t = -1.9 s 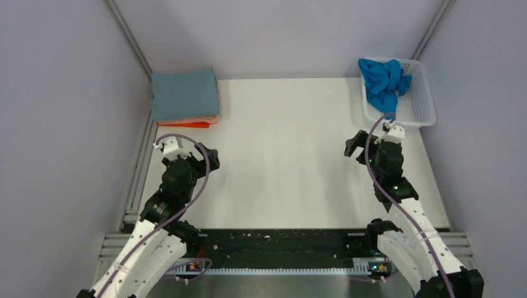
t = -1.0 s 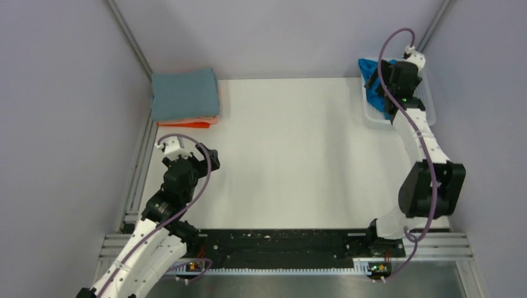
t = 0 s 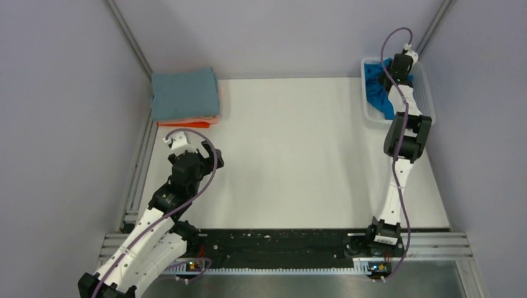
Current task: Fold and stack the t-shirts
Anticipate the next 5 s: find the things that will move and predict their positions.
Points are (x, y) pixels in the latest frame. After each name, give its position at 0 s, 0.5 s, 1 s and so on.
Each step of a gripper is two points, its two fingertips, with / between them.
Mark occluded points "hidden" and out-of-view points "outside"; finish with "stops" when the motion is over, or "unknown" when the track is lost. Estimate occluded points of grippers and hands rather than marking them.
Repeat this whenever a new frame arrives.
blue t-shirt: (385, 87) (380, 66) (316, 116) (297, 142) (298, 147) (298, 147) (300, 147) (304, 148) (302, 142) (292, 129) (281, 132)
robot's left gripper: (197, 159)/(219, 151) (196, 161)/(217, 152) (194, 163)/(214, 153) (202, 165)/(222, 156) (227, 163)/(247, 156) (234, 163)/(254, 156) (249, 157)/(266, 152) (273, 157)/(274, 156) (262, 147)/(262, 147) (205, 93)/(205, 93) (151, 102)/(151, 102)
robot's right gripper: (381, 77)/(381, 78) (393, 11)/(393, 11) (310, 63)/(310, 62) (312, 121)/(330, 123) (296, 145)/(317, 134) (304, 137)/(305, 137) (335, 129)/(335, 129) (335, 132)/(335, 132) (342, 128)/(342, 128) (369, 79)/(370, 79) (406, 62)/(406, 62)

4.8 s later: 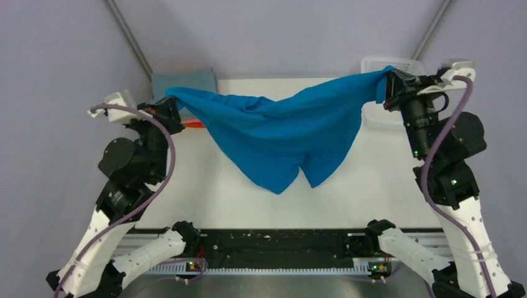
blue t-shirt: (280, 128) (284, 138) (285, 150) (282, 160) (280, 161) (280, 161) (281, 162) (288, 158) (299, 154) stops
robot's left gripper: (173, 94)/(173, 94) (119, 109)/(119, 109) (172, 69)/(172, 69) (220, 117)/(220, 117) (219, 109)/(238, 100) (239, 140)/(259, 134) (244, 161)/(264, 155) (283, 183)/(302, 179) (303, 179)/(323, 179) (265, 142)/(286, 138) (258, 145)/(277, 140)
robot's right gripper: (389, 66)/(390, 66) (456, 56)/(456, 56) (415, 30)/(415, 30) (343, 94)/(343, 94) (330, 89)/(348, 88) (312, 128)/(335, 128) (303, 161)/(325, 162) (283, 126)/(303, 125) (293, 115)/(312, 113) (324, 134)/(345, 138) (323, 152)/(343, 156)

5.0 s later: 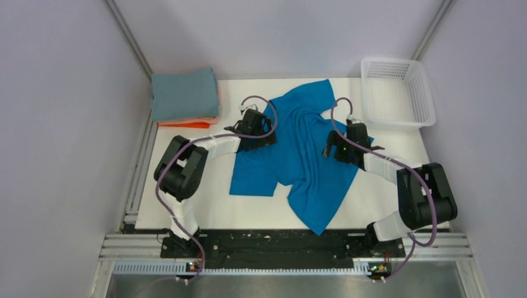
blue t-shirt: (302, 153) (295, 162) (295, 165) (296, 164) (294, 157) (291, 151) stops
robot's left gripper: (257, 147)/(276, 141) (249, 180)/(268, 171) (244, 163)/(266, 155) (240, 149)/(259, 141) (238, 130)/(255, 120) (228, 130)/(244, 118) (223, 133)/(240, 121) (237, 126)/(258, 117) (235, 206)/(259, 206) (233, 227)/(241, 227) (244, 220)/(244, 220)
robot's right gripper: (323, 152)/(343, 157) (316, 136)/(336, 140) (318, 135)/(338, 139) (321, 139)/(342, 143) (328, 122)/(347, 130) (334, 118)/(353, 127) (334, 119)/(353, 127) (327, 112)/(350, 117) (344, 149)/(367, 157) (351, 153)/(374, 163) (358, 168)/(377, 184)

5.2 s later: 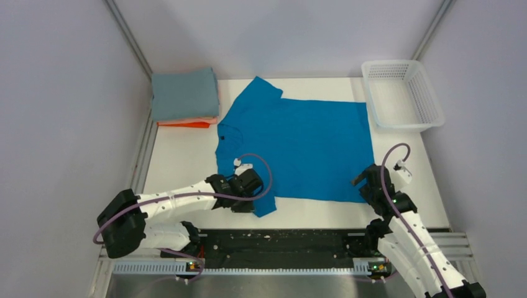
blue t-shirt: (290, 149) (291, 147) (291, 146) (291, 141) (290, 132) (291, 130) (291, 130) (291, 130) (291, 130) (290, 136) (291, 177)
robot's left gripper: (250, 210)/(250, 210) (249, 197)/(249, 197) (249, 186)/(249, 186) (250, 153)/(250, 153) (244, 133)/(244, 133) (238, 120)/(238, 120) (225, 114)/(245, 108) (238, 144)/(257, 137) (240, 139)/(259, 132) (244, 145)/(261, 137) (240, 191)/(259, 181)
robot's right gripper: (357, 180)/(374, 199) (359, 182)/(367, 194) (363, 188)/(363, 188) (363, 167)/(363, 167) (365, 151)/(365, 151) (361, 140)/(362, 141) (353, 130)/(368, 140) (339, 139)/(357, 147) (339, 118)/(357, 127) (332, 140)/(351, 148) (337, 180)/(357, 191)

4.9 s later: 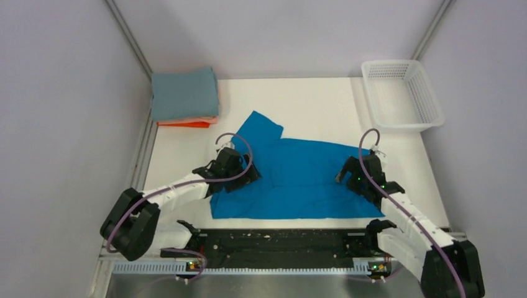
blue t-shirt: (291, 176) (289, 184) (288, 186) (288, 186) (288, 186) (288, 186) (282, 182) (277, 179) stops
robot's left gripper: (242, 186)/(260, 177) (230, 195)/(250, 185) (230, 125)/(251, 117) (240, 122)/(255, 119) (245, 126)/(251, 125) (245, 128)/(245, 128) (223, 127)/(223, 127) (215, 122)/(215, 122) (221, 122)/(221, 122) (231, 121)/(231, 121) (236, 142)/(236, 142)
robot's right gripper: (337, 177)/(357, 188) (341, 168)/(362, 180) (346, 155)/(368, 165) (348, 156)/(371, 165) (349, 155)/(372, 164) (352, 154)/(375, 164) (352, 139)/(374, 149) (342, 125)/(358, 131) (343, 133)/(352, 136) (347, 135)/(347, 135) (349, 139)/(350, 139)

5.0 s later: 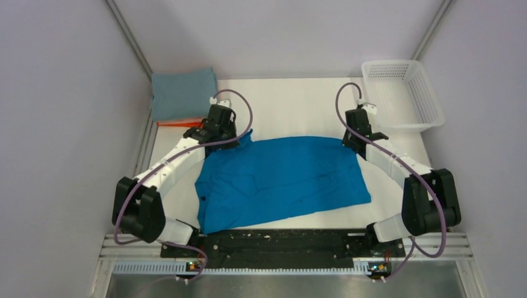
blue t-shirt: (278, 179) (282, 185) (283, 192) (283, 193) (283, 193) (283, 191) (286, 178) (289, 168) (292, 159) stops
robot's left gripper: (236, 143)/(236, 143) (234, 171)/(234, 171) (225, 185)/(225, 185) (224, 209)/(226, 208) (217, 208)/(239, 200) (226, 189)/(245, 177) (274, 119)/(288, 107) (294, 101)/(301, 86) (292, 95)/(306, 84) (264, 178)/(284, 177) (267, 223)/(280, 222)
robot's right gripper: (350, 140)/(350, 140) (357, 146)/(358, 146) (363, 149)/(363, 149) (364, 151)/(364, 151) (358, 151)/(379, 156) (317, 163)/(335, 166) (307, 184)/(323, 184) (292, 212)/(305, 206) (301, 188)/(321, 183) (311, 204)/(332, 202) (317, 215)/(333, 216)

